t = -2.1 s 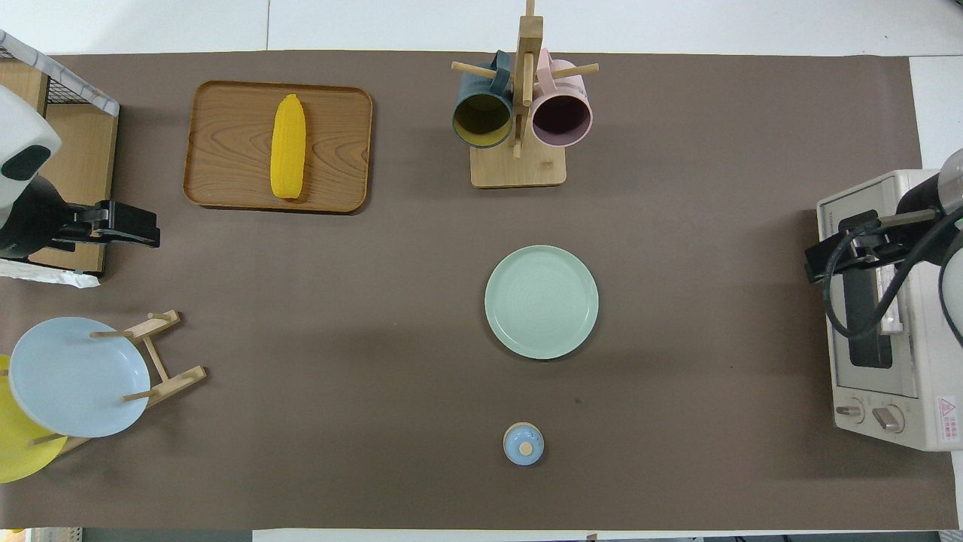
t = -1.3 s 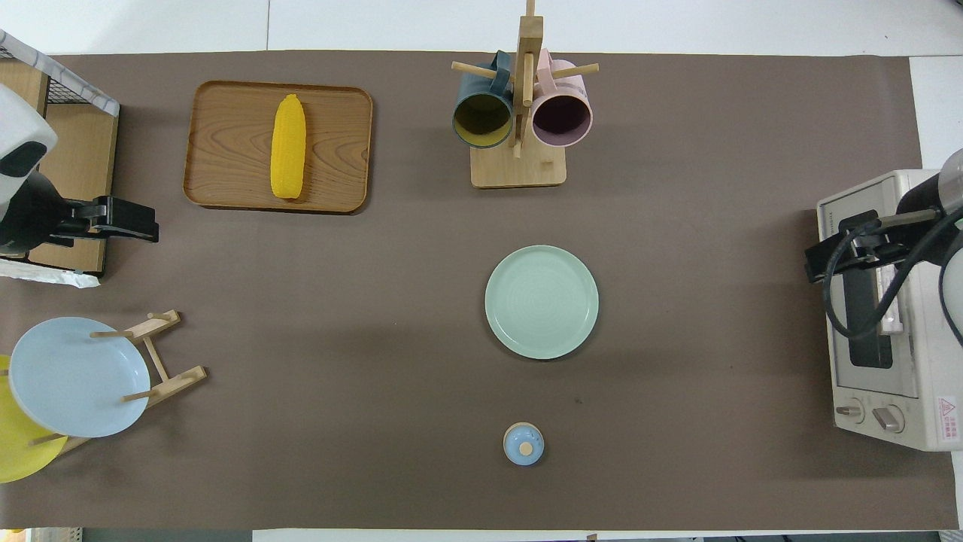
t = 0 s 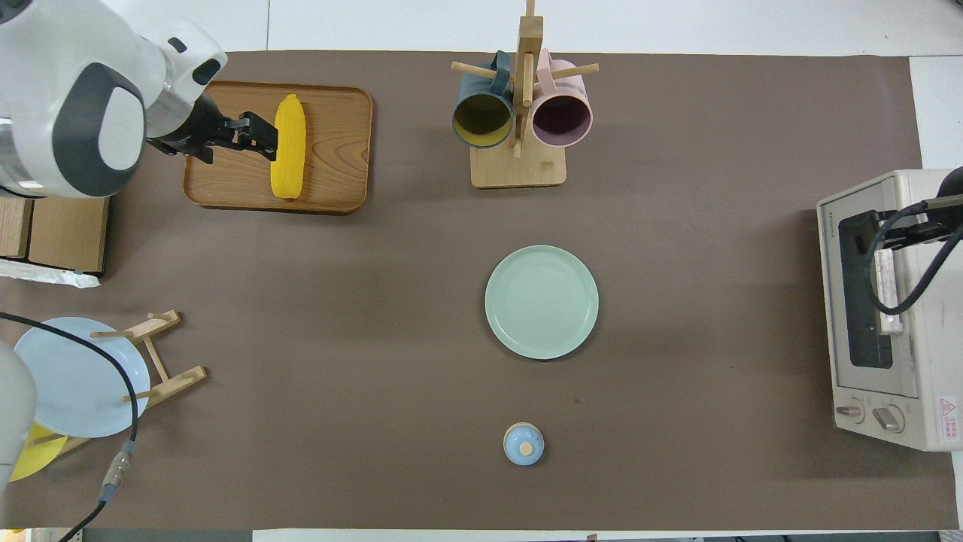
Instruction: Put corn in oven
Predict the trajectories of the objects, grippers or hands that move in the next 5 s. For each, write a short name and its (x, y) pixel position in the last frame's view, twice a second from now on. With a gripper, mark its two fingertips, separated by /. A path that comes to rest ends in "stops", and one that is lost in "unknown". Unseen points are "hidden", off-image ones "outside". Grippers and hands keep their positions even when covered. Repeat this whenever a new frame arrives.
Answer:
yellow corn cob: (287, 146) (287, 146) (287, 147) (286, 147) (293, 149) (330, 177) (413, 234) (520, 281) (541, 293) (545, 298) (546, 301)
toaster oven door with glass window: (868, 286) (868, 286) (868, 286) (868, 286) (867, 286) (849, 288) (819, 291) (786, 293) (779, 295) stops
robot's left gripper: (269, 150)/(211, 153) (296, 131)/(243, 132) (310, 143)/(259, 143) (301, 147)/(266, 147) (305, 151)/(275, 152) (337, 161)/(303, 167) (440, 245)/(406, 252) (537, 278)/(506, 285) (555, 286)/(524, 292) (561, 286)/(509, 296) (484, 240)/(425, 253)
robot's right gripper: (895, 240)/(863, 245) (875, 252)/(875, 252) (887, 263)/(886, 263) (883, 267)/(882, 267) (886, 269)/(885, 269) (846, 270)/(845, 270) (773, 273)/(773, 273) (737, 269)/(737, 269) (728, 277)/(728, 277) (713, 276)/(708, 277) (736, 255)/(687, 259)

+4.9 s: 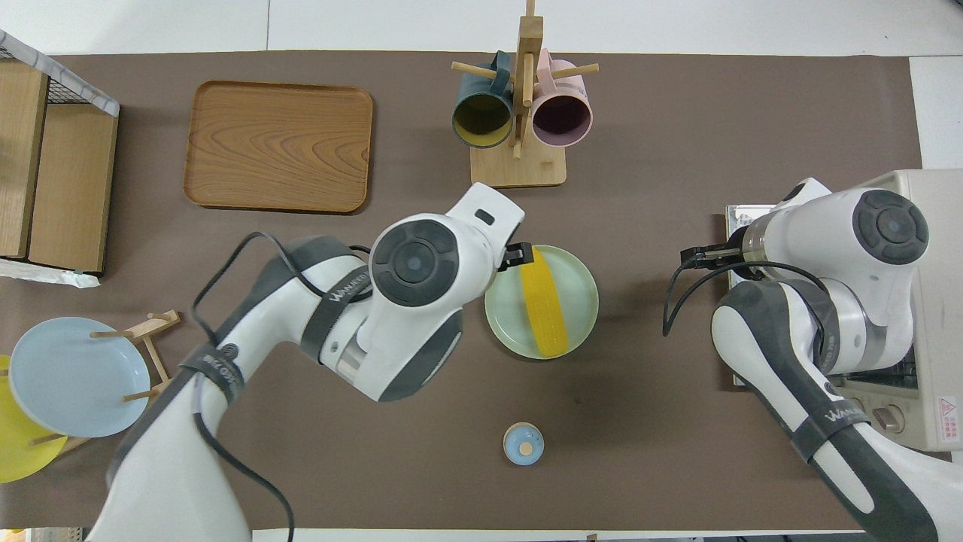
yellow corn cob: (546, 301) (546, 301) (546, 301) (546, 301) (553, 303) (616, 291) (729, 306) (819, 303) (877, 294) (886, 300) hidden
light green plate: (542, 301) (542, 301) (542, 301) (542, 301) (546, 301) (597, 297) (714, 310) (807, 306) (861, 294) hidden hidden
robot's left gripper: (511, 254)/(453, 265) (379, 202)/(316, 215) (238, 182)/(171, 191) (146, 219)/(70, 225) (122, 242)/(37, 245) (119, 229)/(34, 232) (140, 215)/(59, 218) (140, 222)/(59, 225) (146, 227)/(66, 230) stops
robot's right gripper: (730, 260)/(690, 262) (660, 250)/(603, 253) (516, 278)/(460, 278) (499, 290)/(462, 291) (498, 299)/(494, 299) (543, 295)/(541, 295) (660, 299)/(658, 298) (757, 271)/(754, 271) (801, 274)/(799, 274) (811, 282)/(809, 282) (815, 283)/(811, 283)

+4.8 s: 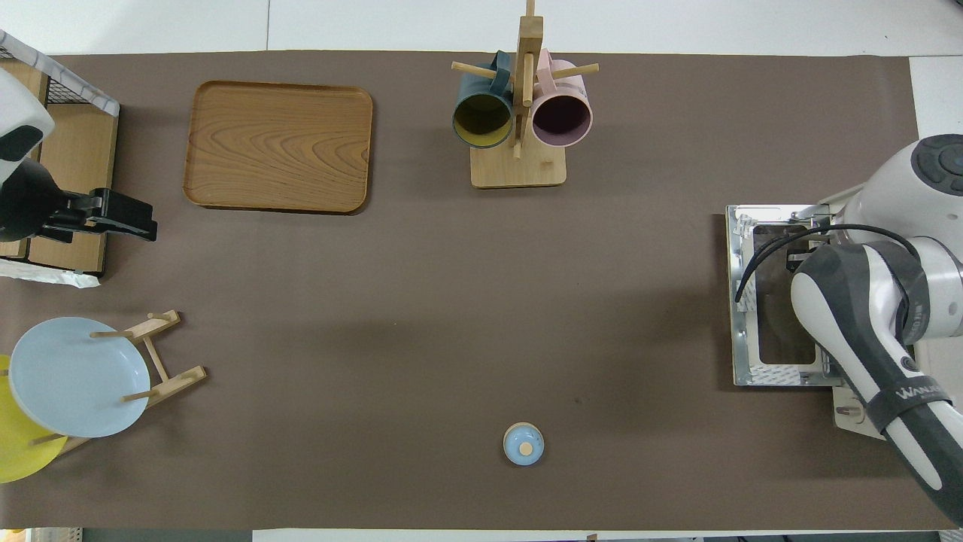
yellow corn cob: hidden hidden hidden hidden (849, 303) (857, 302) hidden hidden hidden hidden (880, 301)
light green plate: hidden hidden hidden hidden (852, 297) (857, 297) (861, 298) (861, 298) (861, 298) (861, 298) (872, 298)
robot's right gripper: (819, 282)/(817, 282) (823, 287)/(792, 283) (825, 281)/(802, 279) (817, 279)/(816, 279) (825, 275)/(818, 275) (769, 260)/(768, 260) (709, 287)/(708, 287) (716, 294)/(716, 294) (720, 297)/(719, 297) (726, 296)/(726, 296) (742, 290)/(741, 290)

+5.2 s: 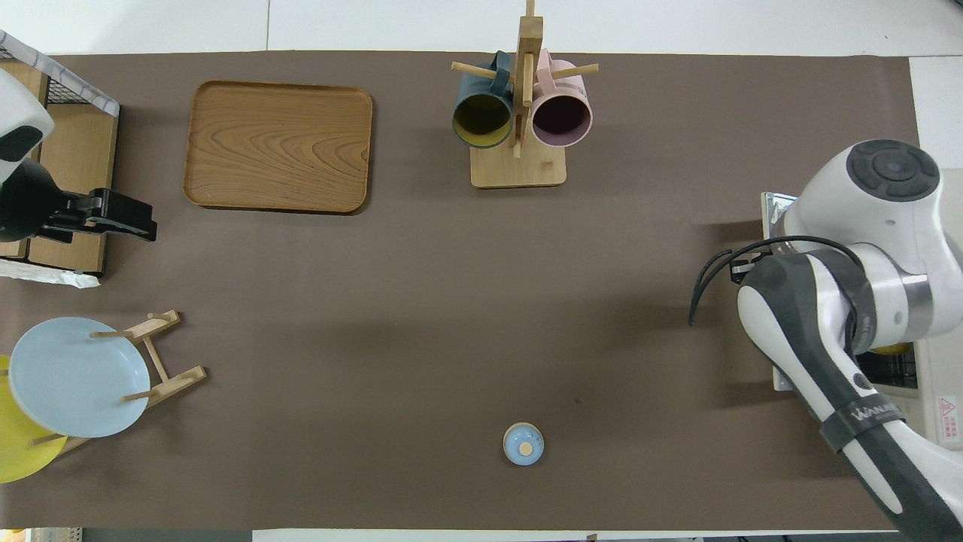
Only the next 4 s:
light green plate: (879, 298) hidden hidden (910, 294) stops
toaster oven door with glass window: (799, 292) (834, 288) (854, 287) (868, 286) stops
robot's right gripper: (761, 288)/(761, 288) (825, 283)/(824, 283) (866, 282)/(865, 282) (885, 282)/(885, 282) (872, 257)/(869, 257) (890, 256)/(832, 261) (906, 254)/(829, 258) (889, 245)/(810, 250) (899, 245)/(821, 248)

